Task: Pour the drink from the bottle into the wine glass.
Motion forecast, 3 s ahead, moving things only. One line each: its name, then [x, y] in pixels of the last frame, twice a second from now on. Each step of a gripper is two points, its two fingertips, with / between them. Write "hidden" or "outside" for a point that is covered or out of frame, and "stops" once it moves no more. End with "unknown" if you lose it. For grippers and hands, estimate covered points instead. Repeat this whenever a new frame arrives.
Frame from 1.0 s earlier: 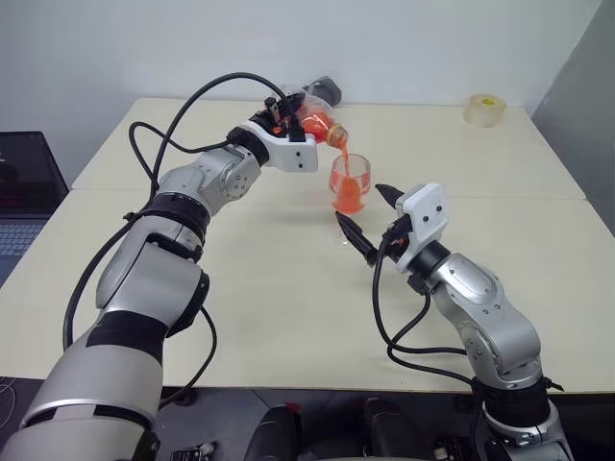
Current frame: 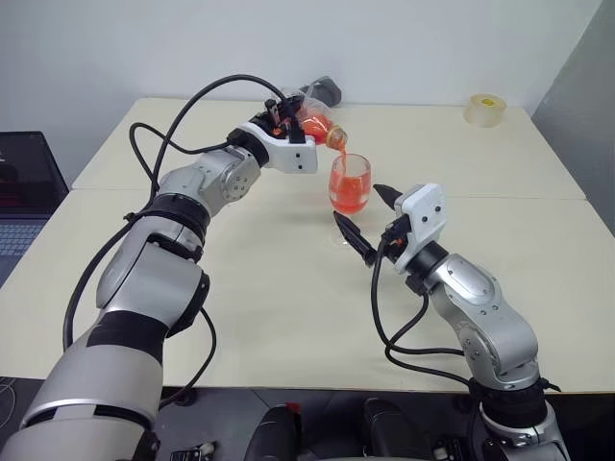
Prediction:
clear bottle of red drink: [309, 117] [283, 141] [250, 170] [227, 186] stops
left gripper: [304, 96]/[302, 127] [273, 126]/[281, 147] [234, 164]/[256, 172] [205, 189]/[237, 188] [191, 208]/[233, 207] [177, 228]/[229, 226] [166, 241]/[222, 239]
right gripper: [333, 211]/[373, 184] [330, 225]/[366, 196] [326, 243]/[358, 210] [329, 250]/[360, 217] [361, 246]/[394, 221] [393, 242]/[429, 224] [418, 239]/[455, 229]

